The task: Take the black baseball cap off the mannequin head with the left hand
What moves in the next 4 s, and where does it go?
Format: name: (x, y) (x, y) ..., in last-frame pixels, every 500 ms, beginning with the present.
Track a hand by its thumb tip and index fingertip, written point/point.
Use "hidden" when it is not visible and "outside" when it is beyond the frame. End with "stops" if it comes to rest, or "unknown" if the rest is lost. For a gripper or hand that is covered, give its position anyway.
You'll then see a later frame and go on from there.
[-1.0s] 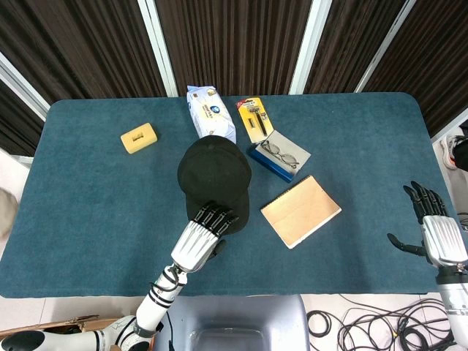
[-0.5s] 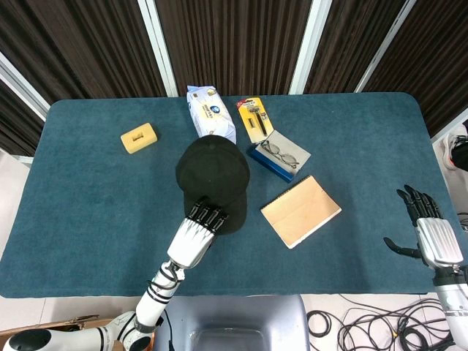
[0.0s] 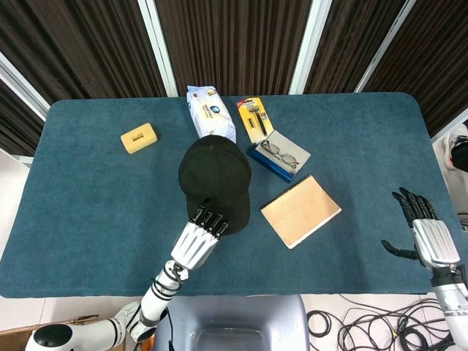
black baseball cap: (215, 184) (214, 179) (216, 182) (188, 157) (130, 148) (117, 176) (120, 199) (121, 205) (121, 210)
left robot hand: (219, 226)/(229, 222) (216, 220)/(226, 215) (213, 224)/(223, 222) (184, 208)/(195, 203) (136, 195)/(146, 189) (129, 207)/(138, 201) (136, 218)/(146, 205) (95, 241)/(90, 213) (55, 264)/(35, 222)
right robot hand: (382, 241)/(393, 192) (380, 242)/(389, 194) (380, 243)/(388, 195) (378, 244)/(386, 196) (375, 246)/(382, 197) (373, 247)/(378, 199) (374, 248)/(380, 200) (373, 250)/(377, 202) (371, 252)/(374, 204)

